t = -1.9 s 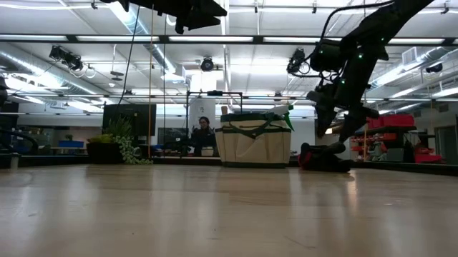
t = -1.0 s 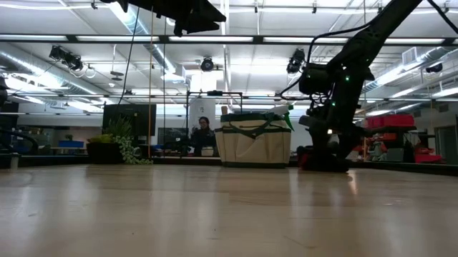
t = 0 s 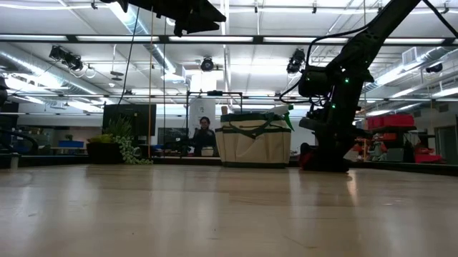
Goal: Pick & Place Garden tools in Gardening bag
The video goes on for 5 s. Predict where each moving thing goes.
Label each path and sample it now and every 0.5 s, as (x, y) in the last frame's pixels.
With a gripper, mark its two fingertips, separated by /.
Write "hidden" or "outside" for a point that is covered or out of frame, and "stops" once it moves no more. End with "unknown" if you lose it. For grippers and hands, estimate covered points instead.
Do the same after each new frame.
red and black gardening gloves: (324, 158) (325, 158) (326, 158) (330, 147) (336, 123) (330, 100) (311, 75) (305, 47) (299, 18) (290, 1) (279, 1)
robot's left gripper: (219, 28)/(225, 20) (219, 28)/(225, 20) (219, 28)/(225, 20) (219, 28)/(226, 20) (219, 27)/(226, 20) (219, 27)/(226, 20) (220, 27)/(226, 19) (220, 20)/(226, 13) (220, 20)/(226, 12) (226, 7)/outside outside
robot's right gripper: (323, 164)/(332, 165) (325, 164)/(330, 165) (328, 164)/(329, 164) (333, 150)/(333, 150) (339, 124)/(340, 124) (337, 106)/(337, 106) (309, 80)/(310, 80) (297, 39)/(297, 40) outside/(297, 0) outside outside

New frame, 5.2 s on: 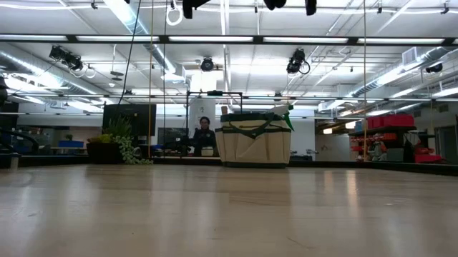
red and black gardening gloves: (275, 1) (266, 3) (266, 8) (266, 12) (266, 14) (265, 10) (263, 10) (259, 13) (253, 16) (247, 20) (243, 24)

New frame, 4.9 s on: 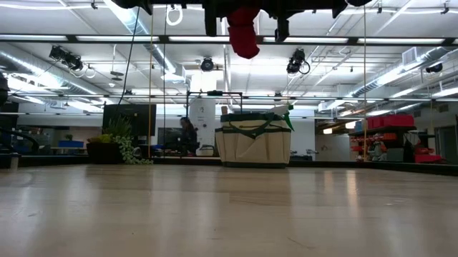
robot's right gripper: outside outside outside outside outside outside outside/(244, 1) outside/(259, 7) outside/(280, 10) outside/(289, 3) outside

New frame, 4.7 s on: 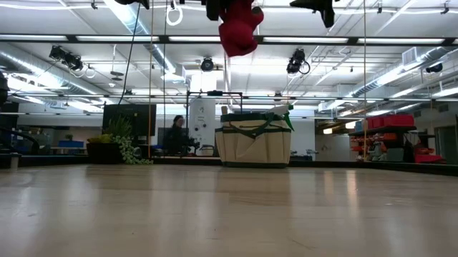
red and black gardening gloves: (239, 24) (238, 18) (236, 13) (234, 10) (226, 13) (224, 14) (224, 14) (229, 27) (237, 49) (240, 62) (240, 68)
robot's left gripper: outside outside outside outside outside (235, 1)/(235, 1) outside (247, 8)/(248, 8) (253, 30)/(253, 30) (253, 42)/(253, 42) (256, 49)/(256, 49)
robot's right gripper: outside/(290, 3) outside outside outside outside outside outside outside outside outside outside

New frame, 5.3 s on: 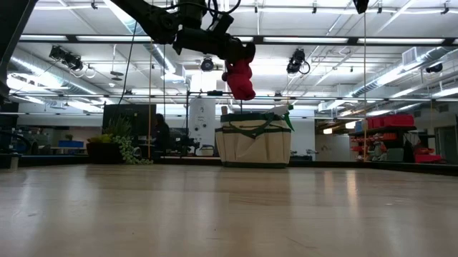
red and black gardening gloves: (240, 71) (241, 69) (242, 66) (244, 80) (245, 96) (244, 101) (247, 101) (248, 100) (248, 101) (248, 103) (248, 106)
robot's left gripper: (253, 52)/(254, 52) (250, 46)/(251, 46) (251, 44)/(251, 44) (260, 69)/(260, 69) (260, 78)/(260, 78) (260, 89)/(260, 89) (264, 84)/(264, 84) (265, 84)/(266, 84) (264, 84)/(265, 84) stops

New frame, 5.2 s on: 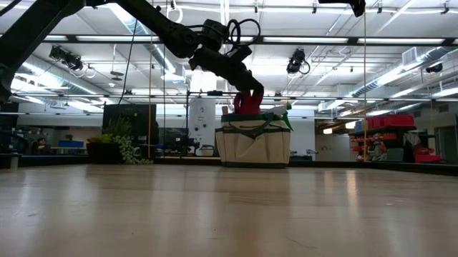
red and black gardening gloves: (248, 106) (248, 108) (248, 109) (248, 109) (248, 109) (248, 110) (249, 112) (250, 111) (250, 109) (253, 104) (257, 97)
robot's left gripper: (260, 84)/(263, 87) (254, 70)/(260, 69) (246, 81)/(254, 72) (243, 91)/(255, 83) (238, 93)/(252, 87) (241, 101)/(255, 95) (244, 110)/(258, 104) (248, 110)/(255, 107) (251, 109)/(252, 108) (253, 95)/(253, 95) (261, 89)/(261, 89)
robot's right gripper: (318, 1)/(318, 1) (318, 1)/(318, 1) (317, 3)/(317, 3) (316, 3)/(316, 3) (311, 10)/(311, 10) stops

